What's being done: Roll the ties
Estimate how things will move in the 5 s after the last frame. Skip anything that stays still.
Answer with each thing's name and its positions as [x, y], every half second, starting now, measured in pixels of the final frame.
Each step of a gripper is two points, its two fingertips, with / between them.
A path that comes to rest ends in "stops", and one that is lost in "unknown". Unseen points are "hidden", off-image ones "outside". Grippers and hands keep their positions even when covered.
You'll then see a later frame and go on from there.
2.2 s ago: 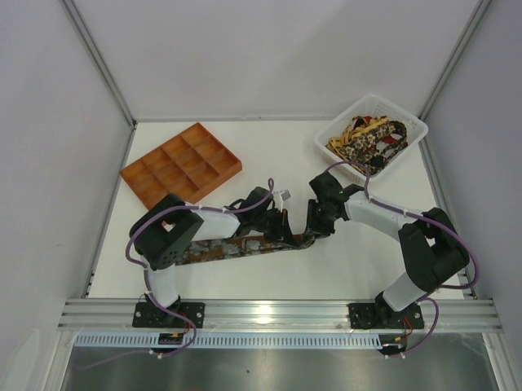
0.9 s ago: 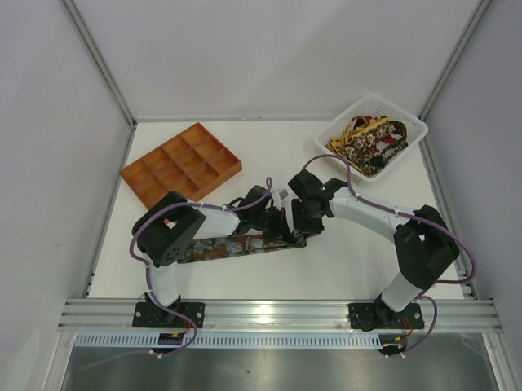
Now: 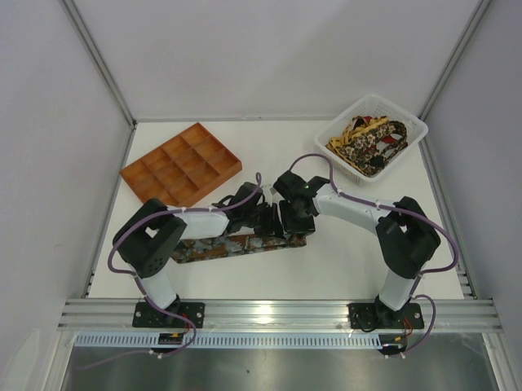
robot's left gripper: [286, 237]/[286, 237] [286, 238]/[286, 238] [280, 240]/[281, 240] [274, 234]/[275, 234] [278, 235]/[278, 235] [282, 234]/[282, 234] [280, 231]/[280, 231] [280, 231]/[280, 231] [279, 230]/[279, 230] [275, 227]/[277, 227] [277, 231]/[278, 231]
robot's right gripper: [288, 237]/[300, 236] [282, 239]/[296, 238] [281, 236]/[292, 238] [281, 235]/[288, 237] [285, 236]/[286, 237] [284, 236]/[287, 237] [292, 223]/[308, 228] [285, 226]/[296, 229] [282, 229]/[288, 230] [287, 234]/[290, 235] [305, 239]/[308, 240]

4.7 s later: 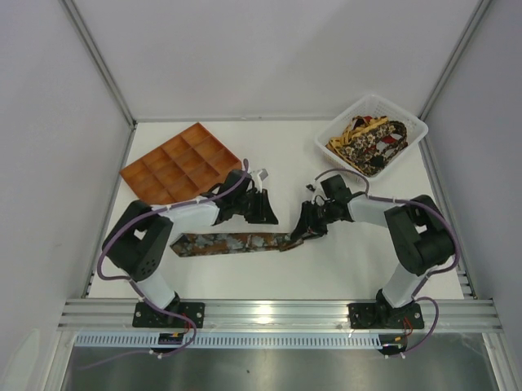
orange and grey floral tie: [237, 243] [249, 244] [254, 261] [254, 261] [252, 261] [252, 262] [250, 262] [243, 262] [236, 263] stops
robot's left gripper: [275, 222]/[277, 222] [279, 232]/[280, 232] [278, 239]/[279, 239] [287, 231]/[288, 231] [300, 242]/[300, 242] [298, 245]/[298, 245] [294, 249]/[294, 249] [284, 248]/[284, 248] [271, 246]/[271, 246] [262, 256]/[262, 256] [266, 252]/[266, 252]
robot's right gripper: [293, 238]/[296, 239] [307, 240]/[311, 241] [311, 236]/[315, 237] [312, 239]/[316, 240] [309, 239]/[313, 239] [302, 240]/[313, 239] [294, 243]/[305, 242] [290, 243]/[300, 242] [285, 244]/[295, 242] stops

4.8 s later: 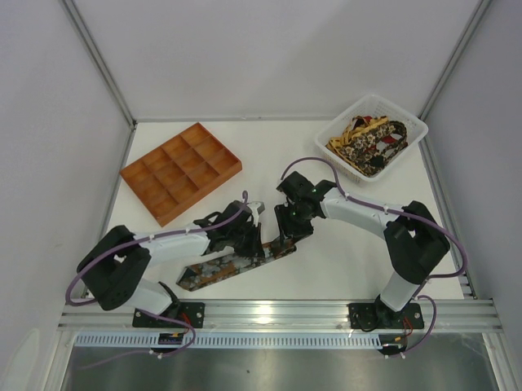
orange and grey floral tie: [233, 266] [235, 264] [237, 263] [237, 262] [234, 258] [245, 256] [248, 255] [249, 253] [250, 251] stops
robot's left gripper: [264, 255]/[264, 255] [277, 248]/[277, 248] [281, 248]/[281, 248] [280, 247]/[280, 247] [279, 246]/[279, 246] [276, 240]/[276, 240] [286, 243]/[286, 243] [289, 248]/[289, 248] [287, 244]/[287, 244] [292, 243]/[292, 243] [292, 243]/[292, 243]
robot's right gripper: [282, 243]/[293, 241] [283, 243]/[295, 241] [287, 244]/[306, 244] [280, 242]/[293, 243] [286, 241]/[289, 241] [300, 244]/[305, 243] [299, 245]/[304, 244] [298, 243]/[303, 243] [303, 240]/[307, 241] [299, 241]/[304, 241] [293, 242]/[307, 242]

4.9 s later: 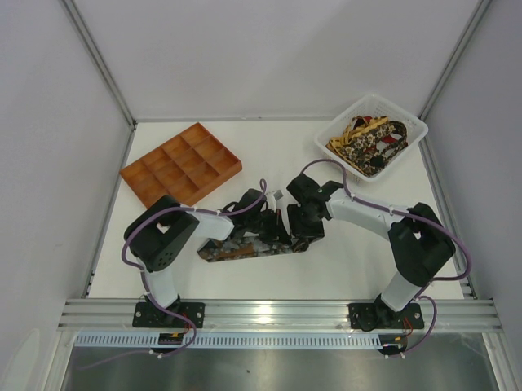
robot's left gripper: [292, 243]/[292, 243] [291, 244]/[291, 244] [287, 244]/[287, 244] [275, 239]/[275, 239] [273, 243]/[273, 243] [273, 243]/[273, 243] [273, 243]/[273, 243] [273, 243]/[273, 243] [271, 244]/[271, 244] [264, 239]/[264, 239] [267, 230]/[267, 230]
robot's right gripper: [293, 243]/[307, 242] [293, 239]/[303, 238] [292, 237]/[297, 236] [291, 237]/[296, 235] [281, 239]/[292, 236] [271, 241]/[287, 237] [270, 243]/[283, 242] [269, 235]/[279, 237] [271, 238]/[281, 240] stops

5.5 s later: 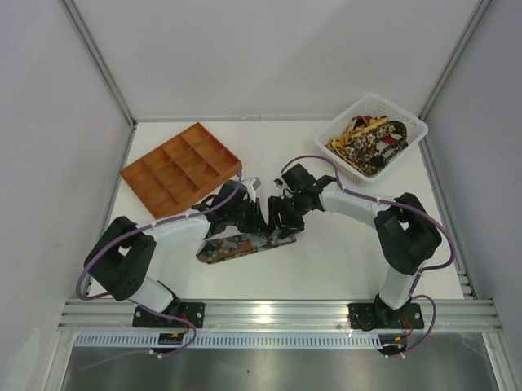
robot's left gripper: [268, 229]/[268, 229] [268, 229]/[268, 229] [268, 231]/[268, 231] [264, 225]/[275, 226] [275, 222]/[290, 238] [277, 219]/[289, 240] [279, 226]/[290, 246] [285, 229]/[291, 241] [283, 226]/[293, 245] [286, 229]/[291, 239] [286, 231]/[291, 239]
robot's right gripper: [268, 237]/[280, 238] [273, 232]/[283, 233] [277, 232]/[277, 232] [278, 231]/[278, 231] [279, 232]/[279, 232] [279, 231]/[279, 231] [279, 232]/[279, 232] [280, 232]/[280, 232] [280, 232]/[280, 232] [282, 228]/[285, 228] [283, 229]/[285, 229]

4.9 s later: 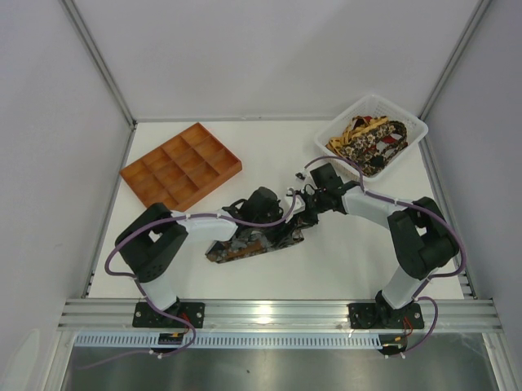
robot's left gripper: [285, 228]/[292, 240] [282, 228]/[293, 245] [270, 219]/[286, 236] [279, 219]/[282, 221] [283, 230]/[283, 230] [283, 230]/[283, 230] [280, 230]/[280, 230] [280, 230]/[280, 230] [278, 229]/[278, 229] [273, 230]/[273, 230] [268, 223]/[268, 223]
robot's right gripper: [283, 229]/[285, 230] [283, 231]/[286, 231] [285, 236]/[287, 237] [285, 236]/[287, 237] [286, 236]/[287, 236] [288, 220]/[304, 224] [290, 230]/[304, 236] [282, 233]/[292, 238] [286, 233]/[291, 234] [291, 232]/[296, 233] [292, 232]/[298, 233]

